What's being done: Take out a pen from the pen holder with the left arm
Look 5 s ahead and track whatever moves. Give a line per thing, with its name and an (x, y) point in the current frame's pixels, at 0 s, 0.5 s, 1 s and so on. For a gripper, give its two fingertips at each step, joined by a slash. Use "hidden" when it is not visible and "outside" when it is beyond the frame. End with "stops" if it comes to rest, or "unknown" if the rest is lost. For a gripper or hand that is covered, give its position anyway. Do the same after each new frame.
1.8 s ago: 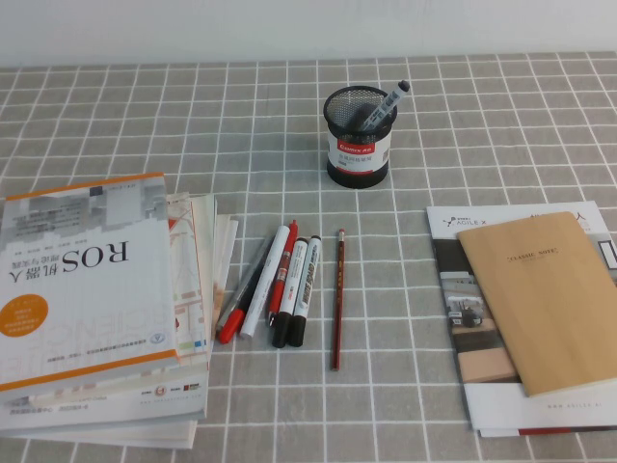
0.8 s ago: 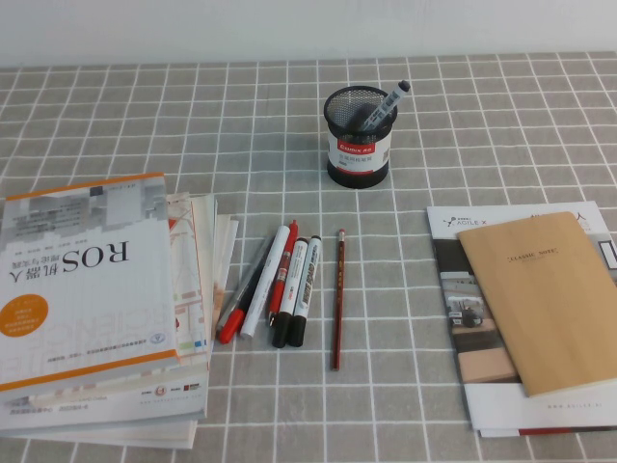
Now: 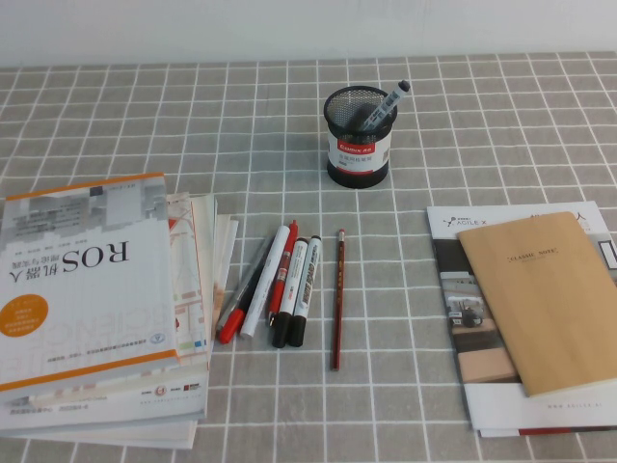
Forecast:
black robot gripper: outside outside outside (295, 56)/(305, 10) (380, 95)/(395, 57) (393, 115)/(400, 81) (419, 120)/(420, 85) (384, 105)/(385, 72) (349, 91)/(349, 59) (331, 87)/(333, 55) (340, 100)/(345, 66)

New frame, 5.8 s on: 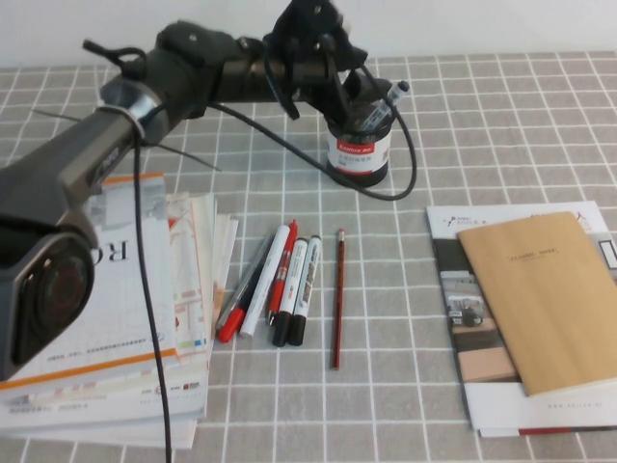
white marker with black cap: (375, 117) (375, 117) (375, 117) (375, 117) (375, 117) (375, 117) (375, 117) (375, 117) (376, 117) (376, 121) (364, 130)
black robot gripper: (355, 120)/(365, 83) (361, 119)/(363, 84) (367, 118)/(361, 85) (357, 121)/(352, 93) (323, 130)/(335, 110) (289, 139)/(317, 128) (282, 111)/(318, 93) (319, 100)/(339, 75) (344, 106)/(360, 81) (345, 114)/(366, 89) (333, 124)/(358, 101)

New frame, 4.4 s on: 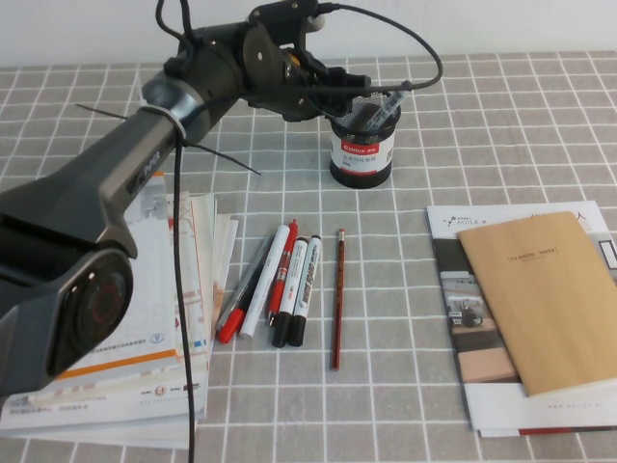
black mesh pen holder: (362, 137) (363, 145) (336, 121) (292, 133) (275, 158) (279, 167) stops
white marker with black cap: (378, 118) (368, 134) (345, 112) (302, 118) (286, 140) (285, 159) (281, 165) stops
black robot gripper: (347, 110)/(367, 85) (338, 130)/(362, 108) (310, 98)/(342, 73) (265, 112)/(295, 77) (250, 139)/(277, 102) (265, 144)/(285, 110) (233, 53)/(276, 47) (234, 58)/(264, 47) (246, 92)/(253, 68) (262, 114)/(250, 74) (257, 182)/(271, 149)

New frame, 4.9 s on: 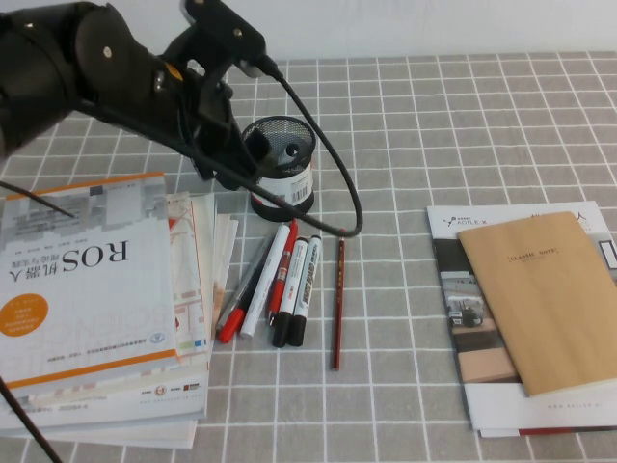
white marker with black cap: (281, 166) (281, 166) (281, 166) (282, 166) (281, 153) (274, 91) (213, 189) (252, 286) (252, 300) (248, 292) (244, 284)
black robot gripper: (251, 180)/(266, 148) (281, 189)/(290, 154) (288, 194)/(298, 164) (292, 184)/(295, 150) (287, 157)/(289, 115) (276, 113)/(283, 54) (212, 139)/(228, 123) (259, 236)/(280, 213) (274, 246)/(294, 217) (233, 198)/(262, 178) (192, 150)/(229, 140)

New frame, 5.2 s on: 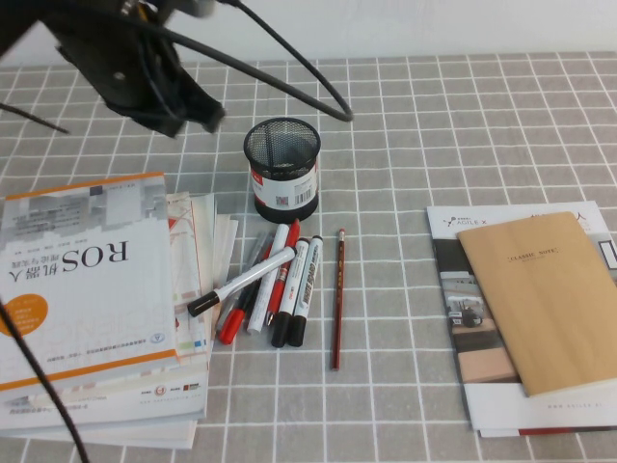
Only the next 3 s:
black robot gripper: (175, 131)/(216, 124) (138, 170)/(123, 133) (68, 428)/(76, 348) (31, 460)/(41, 416) (0, 446)/(25, 388) outside outside

